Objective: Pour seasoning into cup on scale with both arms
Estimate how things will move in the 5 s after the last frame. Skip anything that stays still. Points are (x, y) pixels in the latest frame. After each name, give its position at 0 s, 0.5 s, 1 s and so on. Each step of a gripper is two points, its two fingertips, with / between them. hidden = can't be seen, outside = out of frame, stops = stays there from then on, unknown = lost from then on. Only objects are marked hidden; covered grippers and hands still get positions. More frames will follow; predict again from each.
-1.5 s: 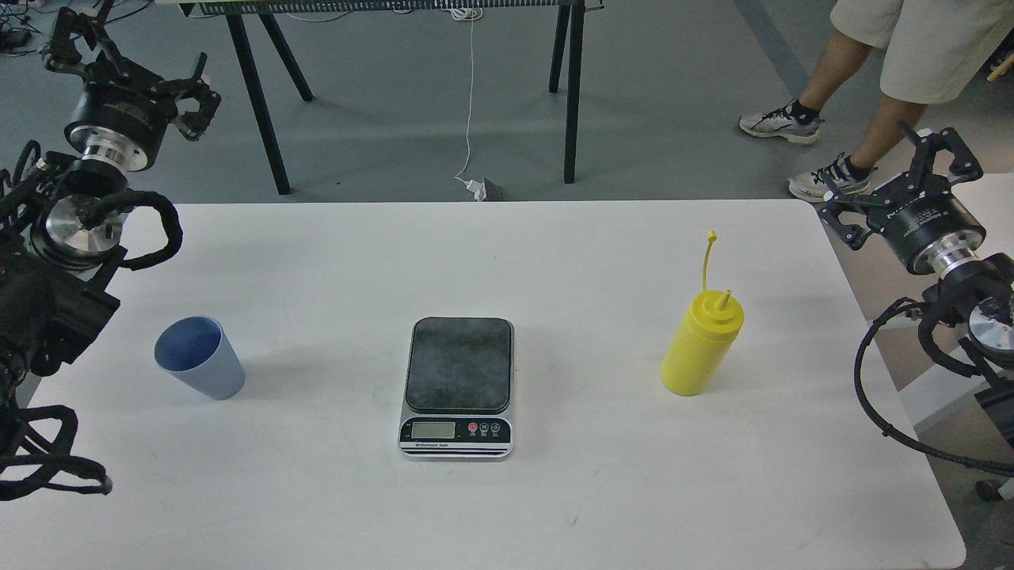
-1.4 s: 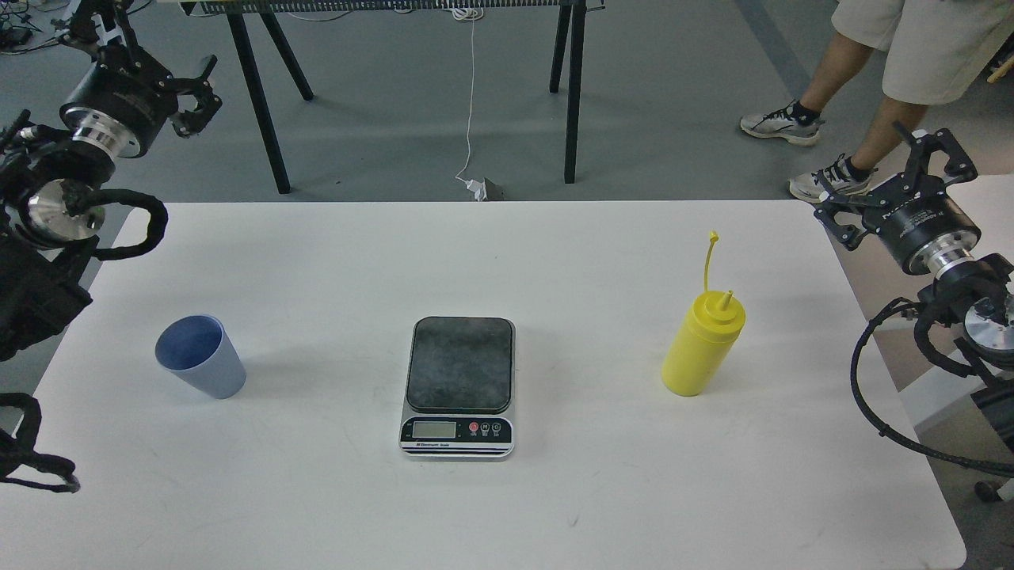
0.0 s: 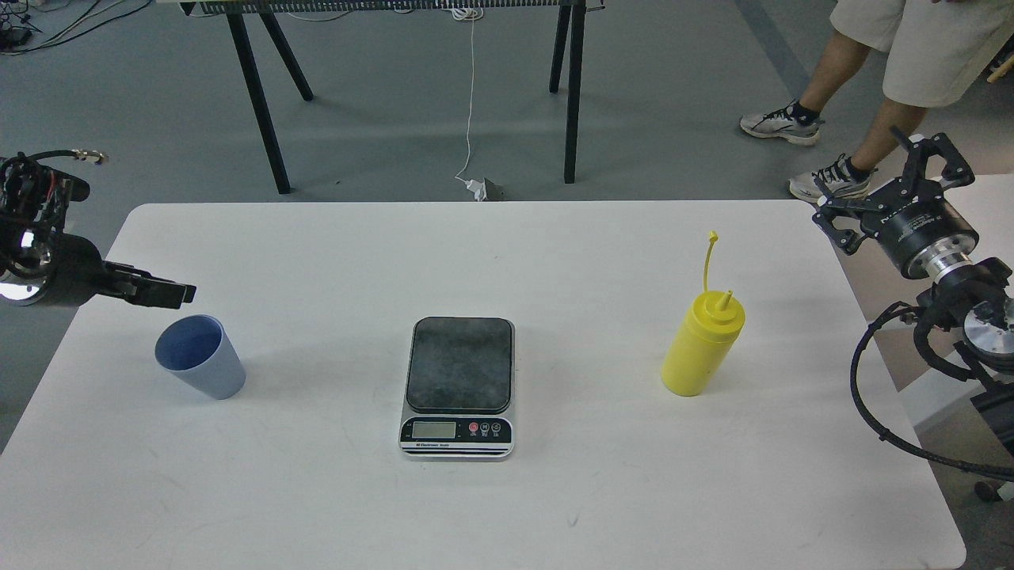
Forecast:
blue plastic cup: (200, 358) (200, 358) (200, 358) (202, 361) (203, 366) (203, 366) (203, 366) (203, 366) (202, 365) (258, 318) (339, 253)
robot's left gripper: (194, 298)/(136, 277) (194, 325)/(139, 303) (218, 340)/(166, 319) (222, 338)/(170, 318) (214, 339)/(161, 319) (203, 353)/(149, 333) (197, 358)/(153, 342) (193, 356)/(161, 345) (187, 350)/(176, 347) (170, 307)/(168, 306) (300, 219)/(298, 218)
robot's right gripper: (896, 129)/(825, 175) (896, 136)/(826, 182) (896, 141)/(827, 187) (897, 147)/(827, 192) (898, 154)/(828, 198) (897, 154)/(828, 198) (898, 158)/(829, 202) (899, 164)/(830, 207) stops

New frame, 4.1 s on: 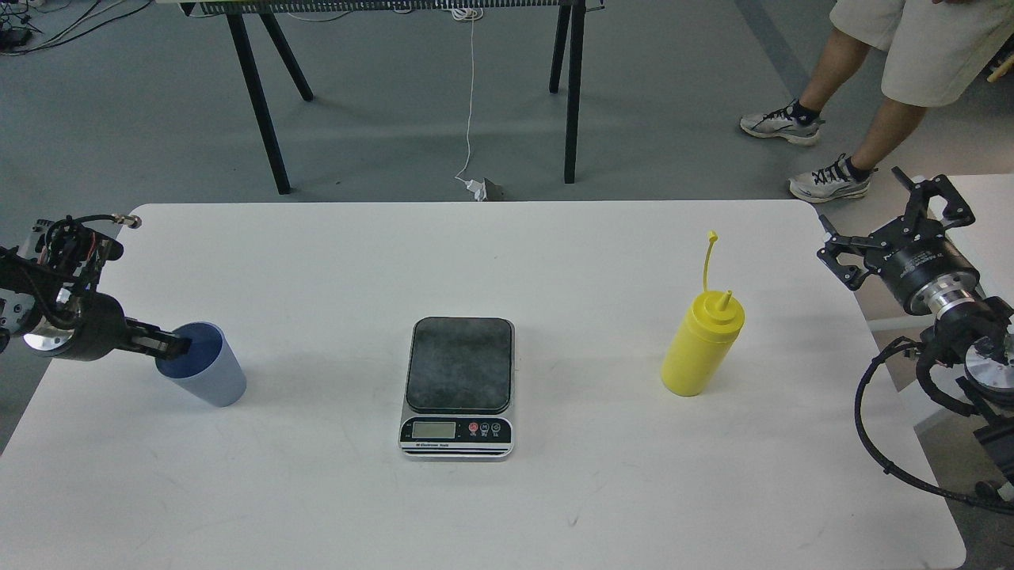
blue plastic cup: (201, 364) (282, 299) (368, 241) (438, 290) (456, 324) (449, 335) (448, 331) (453, 323) stops
robot's left gripper: (184, 348)/(181, 347) (177, 275)/(174, 274) (350, 227)/(348, 225) (434, 276)/(433, 274) (447, 317)/(445, 315) (438, 319)/(435, 317) (436, 323)/(422, 313) (441, 317)/(407, 294) (421, 251)/(377, 232) (405, 155)/(357, 152) (408, 172)/(361, 170)
robot's right gripper: (898, 172)/(830, 214) (899, 173)/(830, 215) (900, 167)/(831, 210) (899, 165)/(830, 208) (900, 165)/(831, 208) (899, 170)/(831, 212) (899, 173)/(830, 215) (898, 175)/(830, 217) (888, 163)/(821, 207) (884, 157)/(812, 193) (884, 285)/(820, 321)

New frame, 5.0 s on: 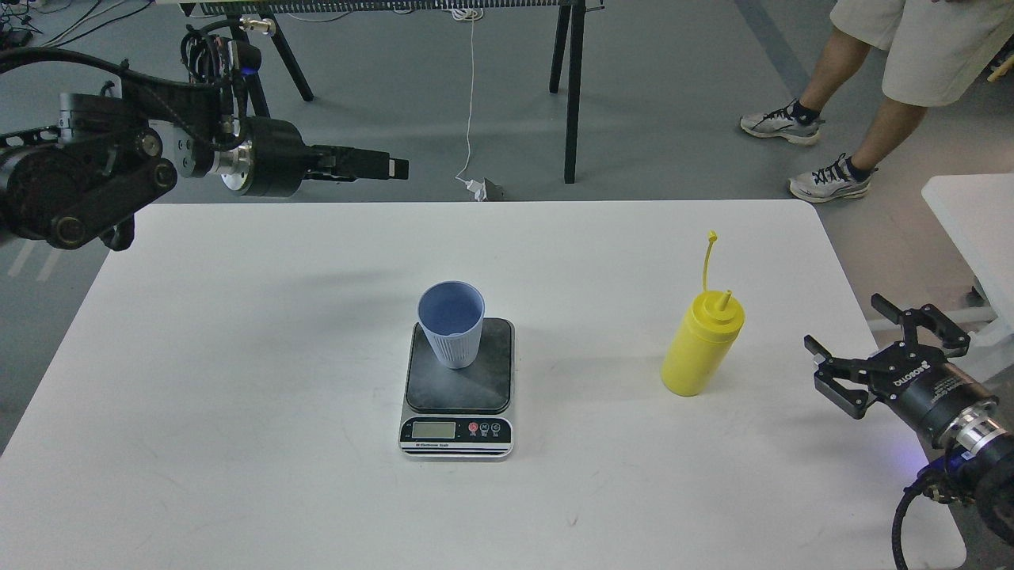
yellow squeeze bottle: (702, 340) (702, 340) (702, 340) (702, 340) (701, 340) (699, 340) (695, 323) (670, 230) (608, 140) (541, 148) (500, 152)
robot's left gripper: (407, 173)/(361, 171) (405, 184)/(358, 182) (398, 193)/(352, 191) (396, 197)/(351, 196) (387, 199)/(341, 198) (386, 203)/(340, 202) (384, 213)/(338, 212) (384, 209)/(339, 209) (354, 211)/(313, 226) (332, 236)/(294, 258) (329, 241)/(291, 263)
robot's right gripper: (882, 289)/(818, 325) (799, 348)/(745, 385) (756, 347)/(705, 384) (735, 337)/(685, 374) (715, 330)/(667, 368) (708, 331)/(664, 367) (683, 341)/(679, 345) (672, 235)/(669, 237) (600, 120)/(599, 124) (542, 121)/(543, 124) (488, 125)/(490, 127)

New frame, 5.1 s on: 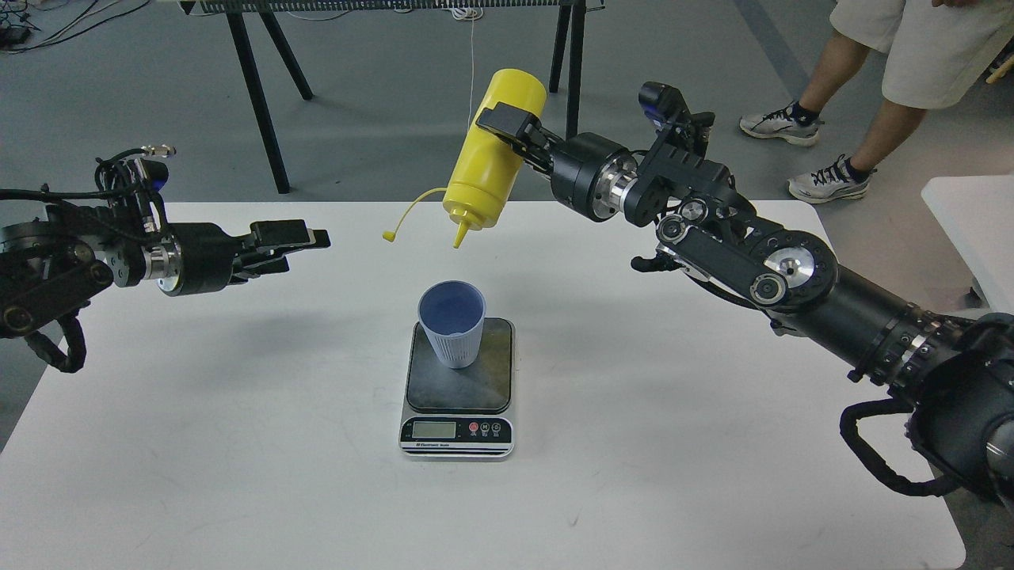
yellow squeeze bottle: (493, 152) (488, 188) (482, 192) (486, 186) (516, 82) (728, 69) (769, 187) (748, 292) (715, 323) (699, 328) (694, 328)
robot's right gripper: (491, 125)/(494, 127) (484, 161)/(486, 163) (476, 166)/(478, 167) (482, 166)/(485, 167) (515, 65)/(515, 69) (717, 50)/(713, 53) (781, 203)/(776, 205) (728, 297)/(723, 299) (705, 324)/(689, 332) (722, 322)/(670, 348) (723, 326)/(669, 352)

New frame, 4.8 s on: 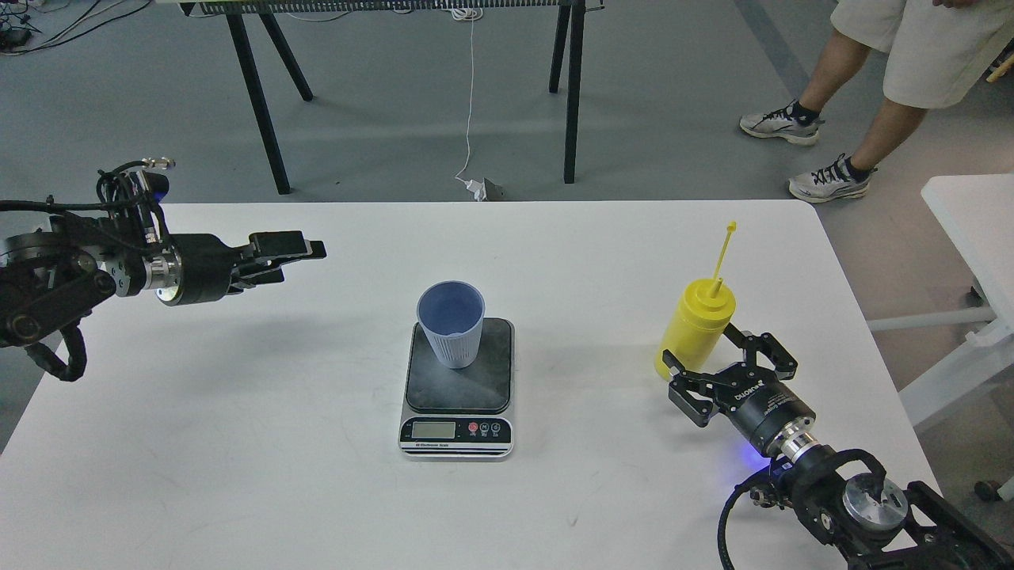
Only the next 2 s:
robot's left gripper: (324, 254)/(285, 275) (324, 255)/(284, 276) (325, 249)/(287, 272) (288, 146)/(269, 191) (246, 90)/(239, 144)
robot's right gripper: (725, 323)/(671, 349) (722, 341)/(668, 368) (808, 329)/(748, 365) (859, 164)/(792, 216) (839, 134)/(774, 185)

